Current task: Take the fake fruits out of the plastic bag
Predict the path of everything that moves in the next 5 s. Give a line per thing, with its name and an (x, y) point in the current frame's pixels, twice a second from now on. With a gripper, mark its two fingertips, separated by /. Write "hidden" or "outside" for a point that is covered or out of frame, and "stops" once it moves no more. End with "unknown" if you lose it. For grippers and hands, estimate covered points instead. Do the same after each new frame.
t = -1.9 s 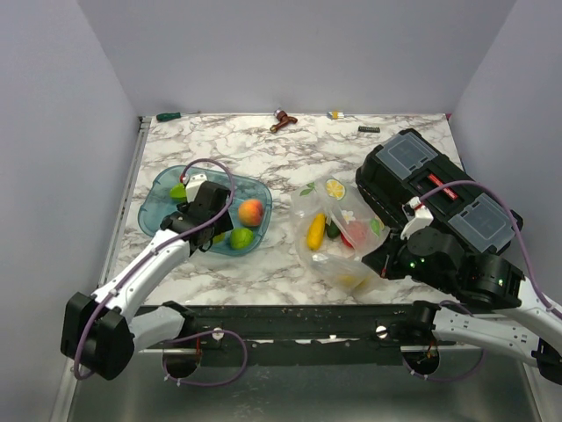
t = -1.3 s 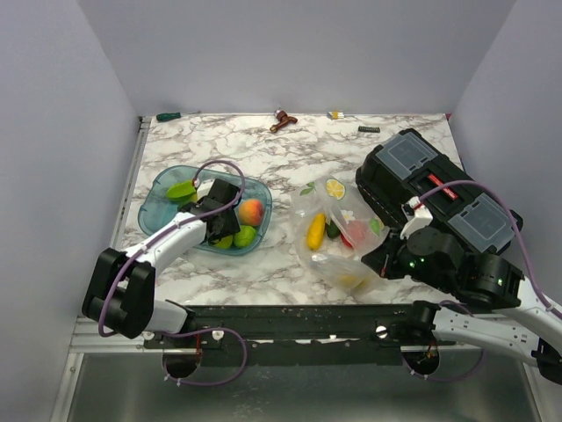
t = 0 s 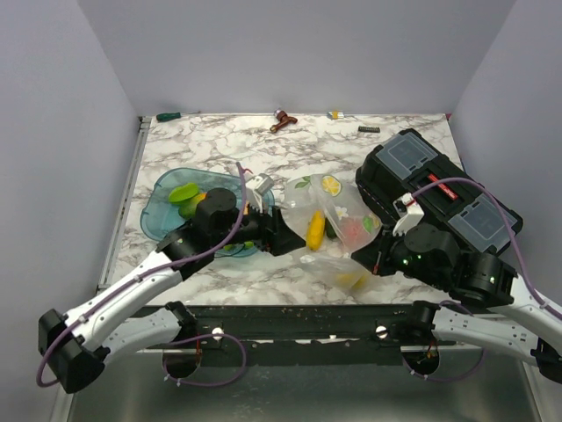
yellow pear: (353, 280) (348, 277) (343, 274) (339, 275) (334, 276) hidden hidden hidden (339, 256) (338, 256) hidden
robot's left gripper: (291, 232)/(305, 241) (323, 243)/(334, 248) (322, 240)/(333, 244) (318, 247)/(330, 252) (327, 264)/(345, 273) (326, 269)/(347, 278) (330, 271)/(343, 276) (333, 260)/(336, 262) (319, 246)/(320, 247) (310, 240)/(320, 246) (337, 256)/(353, 262)
robot's right gripper: (353, 254)/(353, 254) (350, 252)/(350, 252) (332, 245)/(332, 245) (334, 246)/(334, 246) (341, 255)/(341, 255) (345, 256)/(345, 256) (345, 257)/(345, 257) (346, 256)/(346, 256) (347, 255)/(347, 255) (344, 255)/(344, 255) (348, 253)/(348, 253)

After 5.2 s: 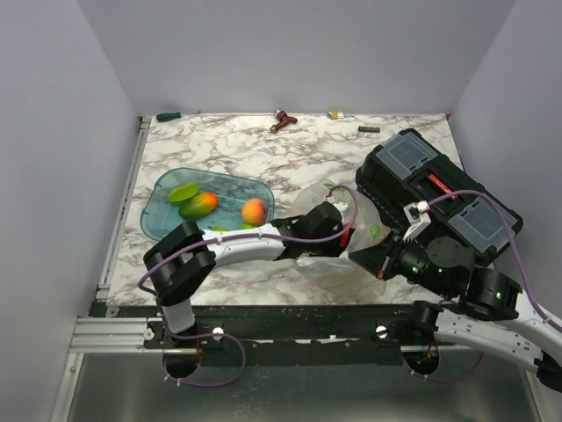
yellow pear: hidden hidden hidden (335, 254) (293, 235) hidden hidden (201, 222) (200, 227) stops
robot's left gripper: (336, 259)/(357, 266) (337, 263)/(358, 270) (334, 270)/(349, 275) (321, 267)/(336, 274) (289, 245)/(305, 253) (222, 220)/(242, 221) (188, 216)/(208, 212) (189, 229)/(208, 227) (194, 234)/(212, 232) (193, 232)/(216, 230) (204, 219)/(226, 216)
robot's right gripper: (350, 253)/(350, 253) (350, 255)/(350, 255) (351, 263)/(351, 263) (359, 262)/(359, 262) (348, 258)/(348, 258) (352, 257)/(352, 257) stops

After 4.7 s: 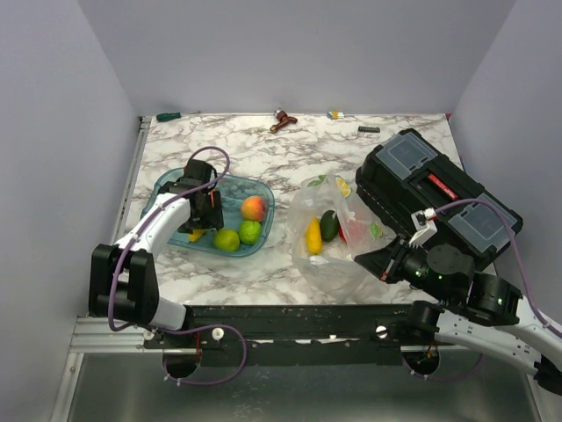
clear printed plastic bag: (338, 234) (329, 231) (313, 226) (316, 233) (322, 237) stops
long yellow fruit: (313, 236) (313, 236) (308, 228) (303, 228) (303, 231) (305, 232) (305, 233) (305, 234) (307, 233) (313, 229) (306, 232)
red apple: (352, 232) (350, 230) (341, 234) (341, 232) (342, 229) (341, 229) (340, 230) (341, 231) (344, 231) stops
dark green avocado: (329, 226) (329, 226) hidden hidden hidden (318, 226) hidden hidden hidden hidden hidden
robot's left gripper: (194, 231)/(217, 228) (223, 211)/(243, 211) (239, 235)/(254, 237) (253, 243)/(266, 248) (293, 261)/(306, 265) (306, 246)/(318, 250) (310, 240)/(318, 242) (300, 233)/(311, 235) (292, 237)/(308, 240) (302, 240)/(312, 243) (305, 248)/(315, 251)
robot's right gripper: (357, 256)/(357, 256) (345, 253)/(345, 253) (300, 226)/(300, 226) (318, 269)/(318, 269) (336, 285)/(336, 285) (336, 276)/(336, 276) (336, 282)/(336, 282) (335, 283)/(335, 283) (332, 281)/(332, 281) (332, 281)/(332, 281) (335, 276)/(335, 276)

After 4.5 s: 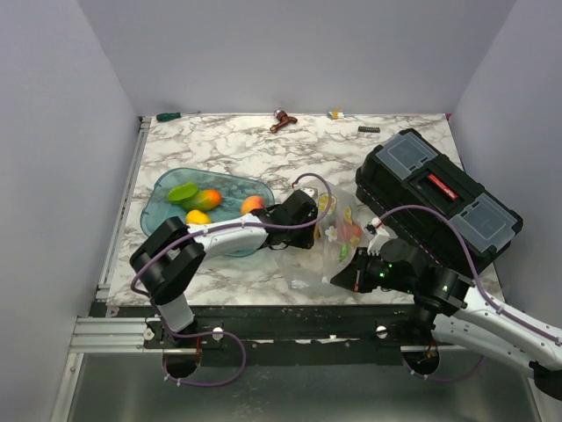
clear printed plastic bag: (323, 239) (325, 236) (326, 233) (328, 231) stops
long yellow fruit: (313, 229) (306, 232) (299, 235) (270, 215) hidden (230, 211) stops
robot's left gripper: (302, 240)/(312, 243) (306, 247)/(315, 251) (293, 254)/(301, 258) (265, 235)/(274, 240) (215, 203)/(227, 205) (211, 217)/(222, 220) (222, 222)/(233, 226) (220, 223)/(238, 228) (227, 216)/(246, 220) (263, 235)/(276, 240) (304, 249)/(316, 256)
robot's right gripper: (332, 281)/(332, 281) (335, 277)/(335, 277) (345, 269)/(345, 269) (345, 268)/(345, 268) (346, 267)/(346, 267) (347, 267)/(347, 267) (347, 267)/(347, 267) (347, 267)/(347, 267) (346, 267)/(346, 267) (344, 267)/(344, 267) (354, 269)/(354, 269)

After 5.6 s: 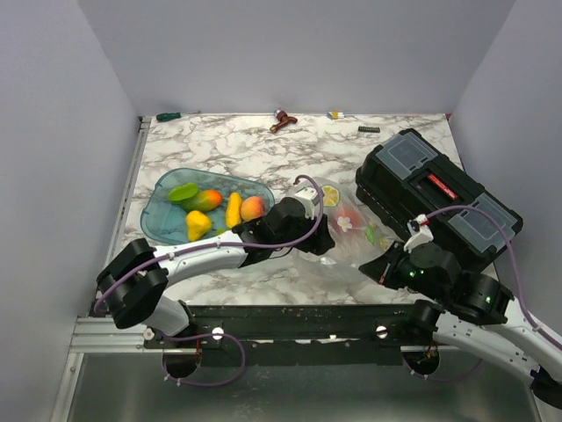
clear printed plastic bag: (340, 234) (340, 232) (341, 231) (344, 234) (343, 234) (336, 239) (329, 239) stops
red apple: (349, 220) (349, 223) (351, 228) (352, 238) (341, 241) (325, 240) (296, 229) (230, 209) (211, 224) (216, 223) (206, 223)
robot's left gripper: (320, 238)/(334, 244) (333, 224)/(352, 229) (347, 215)/(372, 219) (349, 228)/(373, 232) (341, 234)/(360, 242) (335, 233)/(352, 243) (301, 220)/(317, 231) (227, 209)/(251, 210) (198, 220)/(220, 210) (205, 223)/(226, 211) (204, 218)/(230, 205)
robot's right gripper: (361, 267)/(361, 267) (360, 265)/(360, 265) (360, 262)/(360, 262) (361, 261)/(361, 261) (362, 261)/(362, 261) (361, 262)/(361, 262) (353, 263)/(353, 263) (350, 263)/(350, 263) stops

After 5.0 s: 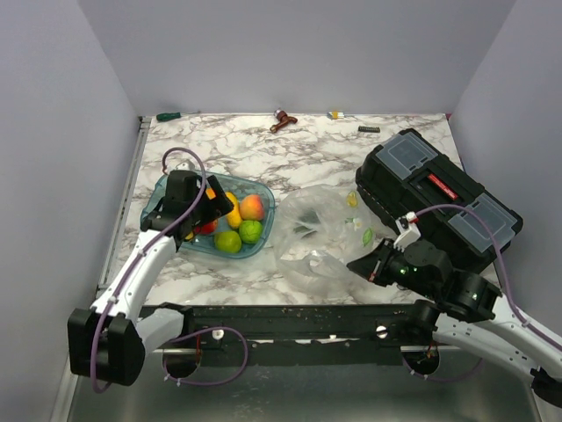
yellow pear: (186, 227) (173, 227) (178, 226) stops
dark green avocado: (308, 222) (306, 220) hidden hidden hidden hidden hidden hidden (323, 215) (322, 227) (323, 233)
robot's left gripper: (207, 216)/(233, 204) (279, 230)/(296, 236) (314, 252)/(325, 258) (308, 243)/(323, 249) (292, 208)/(312, 213) (298, 223)/(316, 231) (316, 249)/(329, 256) (315, 219)/(335, 224) (311, 185)/(334, 186) (310, 202)/(331, 205) (314, 215)/(335, 222)
robot's right gripper: (348, 264)/(348, 264) (344, 274)/(344, 274) (342, 279)/(342, 279) (342, 278)/(342, 278) (343, 276)/(343, 276) (343, 276)/(343, 276) (341, 276)/(341, 276) (340, 277)/(340, 277) stops

